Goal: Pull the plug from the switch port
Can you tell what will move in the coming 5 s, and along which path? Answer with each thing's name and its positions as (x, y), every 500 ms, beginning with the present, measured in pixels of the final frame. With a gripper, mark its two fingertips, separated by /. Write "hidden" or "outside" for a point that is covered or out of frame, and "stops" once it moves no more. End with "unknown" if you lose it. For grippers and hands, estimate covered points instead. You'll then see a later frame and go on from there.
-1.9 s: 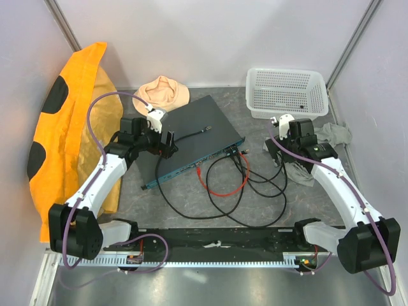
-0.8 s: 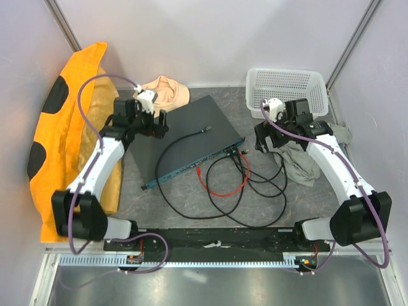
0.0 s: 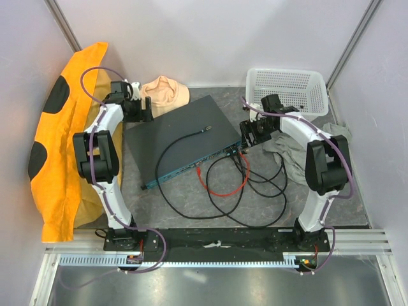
orange Mickey Mouse pillow: (74, 143) (75, 143) (76, 143) (77, 143) (82, 143) (98, 153) (106, 155) stops
robot's left gripper: (136, 120)/(153, 120) (143, 129)/(158, 129) (155, 140)/(170, 141) (165, 134)/(178, 135) (181, 141)/(193, 142) (180, 141)/(193, 142) (186, 142)/(198, 146) (193, 140)/(205, 143) (191, 148)/(204, 150) (192, 148)/(205, 150) (201, 141)/(213, 141)
robot's right gripper: (242, 149)/(254, 144) (231, 147)/(243, 144) (230, 146)/(242, 144) (240, 130)/(252, 128) (238, 138)/(246, 137) (240, 142)/(246, 142) (238, 142)/(243, 143) (232, 140)/(237, 141) (235, 142)/(239, 144) (235, 144)/(239, 145) (234, 138)/(238, 139)

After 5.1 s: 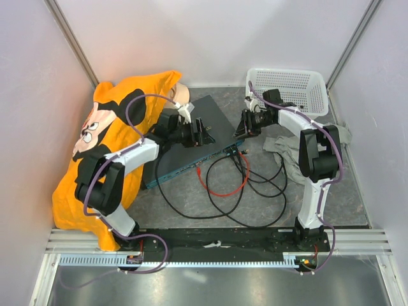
robot's left gripper: (203, 142)/(215, 141) (219, 156)/(231, 151) (226, 158)/(232, 153) (221, 158)/(227, 153) (226, 151)/(230, 147) (226, 150)/(230, 147) (223, 152)/(227, 149) stops

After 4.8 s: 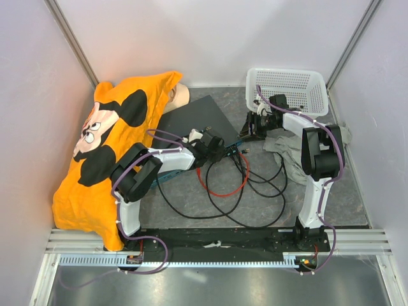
robot's left gripper: (225, 151)/(226, 149) (225, 151)/(226, 150) (226, 151)/(227, 150) (227, 151)/(227, 151) (230, 151)/(230, 151) (238, 167)/(241, 167) (202, 119)/(207, 119) (198, 128)/(202, 127) (196, 132)/(200, 132) stops
robot's right gripper: (238, 138)/(246, 140) (238, 138)/(246, 140) (238, 138)/(246, 141) (238, 138)/(245, 141) (237, 136)/(244, 140) (240, 137)/(246, 140) (239, 142)/(243, 145) (237, 148)/(241, 152) (240, 136)/(245, 139) (256, 133)/(263, 133) (236, 150)/(241, 151)

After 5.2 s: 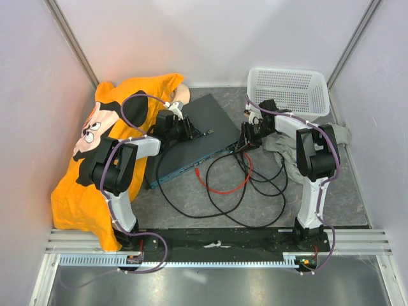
red ethernet cable: (228, 176) (228, 176) (228, 176) (228, 176) (228, 176) (229, 175) (232, 176) (255, 180) (261, 182) stops
short black cable: (265, 174) (265, 174) (265, 174) (265, 174) (265, 174) (268, 175) (271, 176) (280, 174) (284, 172) stops
grey cloth: (307, 152) (307, 152) (307, 152) (307, 152) (307, 152) (307, 152) (307, 152) (307, 152) (312, 152) (316, 152) (316, 152)
robot's left gripper: (196, 133)/(200, 132) (196, 133)/(200, 132) (196, 133)/(200, 132) (196, 133)/(200, 132) (196, 133)/(200, 133) (196, 133)/(200, 133) (196, 133)/(199, 133) (194, 136)/(198, 136) (193, 137)/(197, 137) (193, 140)/(197, 140) (198, 123)/(202, 124)
robot's right gripper: (236, 150)/(240, 151) (238, 149)/(241, 150) (239, 149)/(242, 150) (241, 150)/(241, 150) (242, 150)/(242, 150) (244, 154)/(244, 154) (251, 148)/(251, 148) (283, 150)/(283, 150) (314, 149)/(314, 149) (286, 121)/(304, 120) (247, 137)/(256, 137)

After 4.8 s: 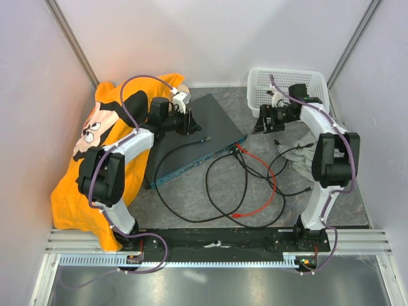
robot's left gripper: (197, 126)/(200, 128) (196, 132)/(200, 134) (195, 136)/(199, 137) (196, 136)/(199, 138) (196, 138)/(199, 139) (195, 140)/(198, 141) (194, 140)/(198, 142) (193, 145)/(196, 147) stops
robot's right gripper: (254, 132)/(264, 132) (243, 139)/(248, 140) (244, 155)/(249, 155) (250, 154)/(256, 155) (254, 127)/(262, 126) (241, 142)/(246, 142) (250, 139)/(257, 139) (247, 149)/(251, 150) (242, 144)/(246, 146) (238, 144)/(242, 147) (237, 143)/(241, 146)

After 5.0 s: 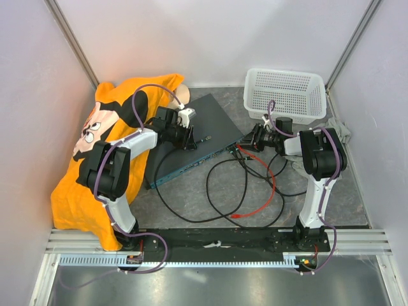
red ethernet cable: (259, 184) (259, 184) (258, 184) (258, 184) (258, 184) (258, 184) (258, 184) (258, 186) (256, 189) (255, 192) (254, 192)
looped black cable: (245, 191) (245, 191) (245, 191) (245, 191) (245, 191) (245, 191) (245, 191) (245, 192) (243, 195) (242, 198) (242, 199)
robot's left gripper: (193, 146)/(196, 147) (193, 146)/(196, 147) (193, 146)/(196, 147) (193, 146)/(196, 147) (193, 146)/(196, 147) (193, 146)/(196, 147) (193, 146)/(196, 147) (194, 146)/(197, 147) (199, 144)/(202, 145) stops
robot's right gripper: (237, 143)/(241, 146) (237, 144)/(239, 146) (236, 145)/(237, 146) (237, 145)/(237, 146) (237, 146)/(237, 146) (237, 146)/(238, 146) (238, 146)/(238, 146) (239, 148)/(239, 148) (242, 153)/(243, 153) (247, 162)/(248, 164) (245, 158)/(248, 163)

